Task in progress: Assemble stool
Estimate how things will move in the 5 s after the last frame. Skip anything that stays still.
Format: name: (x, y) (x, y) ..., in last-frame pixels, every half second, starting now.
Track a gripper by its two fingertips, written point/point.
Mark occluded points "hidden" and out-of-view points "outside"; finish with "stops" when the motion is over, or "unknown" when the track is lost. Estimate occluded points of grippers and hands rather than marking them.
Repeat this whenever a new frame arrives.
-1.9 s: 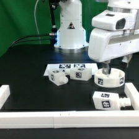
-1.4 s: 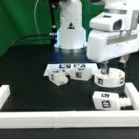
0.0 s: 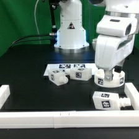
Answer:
white stool leg: (110, 101) (110, 101) (110, 100) (97, 91) (73, 73) (55, 79) (43, 80) (32, 81) (30, 81) stops
gripper: (110, 80)/(117, 73) (107, 95)/(114, 86) (101, 106)/(105, 95) (92, 98)/(95, 93) (62, 75)/(67, 71) (51, 79)/(55, 75) (26, 82)/(30, 77) (21, 83)/(29, 75) (44, 64)/(54, 58) (58, 67)/(67, 62) (80, 67)/(95, 63)

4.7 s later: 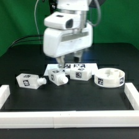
round white stool seat: (109, 78) (109, 78) (109, 78) (109, 78) (109, 78) (107, 78) (100, 77) (103, 80) (109, 88) (112, 95) (115, 102)
gripper: (62, 67)/(74, 63) (81, 68)/(97, 65) (84, 70)/(101, 67) (89, 79)/(106, 75) (89, 81)/(105, 77) (93, 80)/(103, 77) (83, 78)/(93, 76) (83, 79)/(92, 77) (90, 89)/(101, 87) (93, 96)/(104, 94) (95, 104)/(107, 102)

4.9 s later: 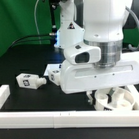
white stool leg: hidden hidden hidden (79, 73) (79, 73) (79, 73) (79, 73) (79, 73) (79, 73) (80, 73) (89, 72)
gripper: (95, 104)/(107, 102) (96, 108)/(108, 106) (90, 106)/(113, 103) (91, 85)/(113, 82) (93, 85)/(113, 81) (93, 79)/(110, 74) (88, 71)/(98, 65) (84, 69)/(93, 63) (77, 74)/(85, 68) (79, 75)/(83, 72) (87, 73)/(93, 70)

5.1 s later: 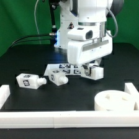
white stool leg: (91, 71) (92, 72) (96, 72) (94, 74) (94, 74) (94, 74) (94, 74) (94, 74) hidden (96, 68) (101, 59)
gripper: (89, 73)/(94, 71) (89, 74)/(94, 71) (92, 74)/(101, 72) (90, 74)/(99, 74) (86, 71)/(105, 71) (85, 70)/(103, 71) (87, 71)/(106, 72) (83, 75)/(102, 78) (86, 76)/(98, 78) (92, 66)/(102, 66) (94, 64)/(104, 64)

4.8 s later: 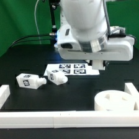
white stool leg: (98, 63) (106, 54) (113, 58) (117, 62) (121, 62) (127, 68) (129, 71) (129, 78) (130, 84) (131, 85) (130, 87)
gripper: (93, 64)/(103, 65) (100, 53)/(112, 52) (106, 54)/(118, 53) (111, 56)/(124, 55) (115, 55)/(128, 55) (123, 60)/(135, 59) (125, 61)/(136, 61) (128, 71)/(138, 71) (129, 74)/(138, 74) (130, 76)/outside (128, 77)/(138, 77)

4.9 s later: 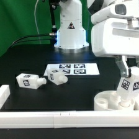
round white stool seat: (114, 103) (113, 102) (113, 102) (113, 102) (113, 102) (113, 102) (113, 102) (113, 102) (111, 101) (112, 99) (113, 99)
white stool leg: (130, 86) (128, 91) (128, 92) (128, 91) (128, 91) (128, 91) (128, 91) (128, 92) (127, 91) (126, 90) (125, 90)
gripper: (129, 76)/(138, 76) (127, 81)/(136, 80) (127, 82)/(136, 82) (122, 79)/outside (123, 79)/outside (131, 82)/(137, 73) (134, 86)/(128, 74) (135, 92)/(124, 80) (130, 90)/(128, 83) (124, 87)/(132, 83) (118, 86)/(131, 86)

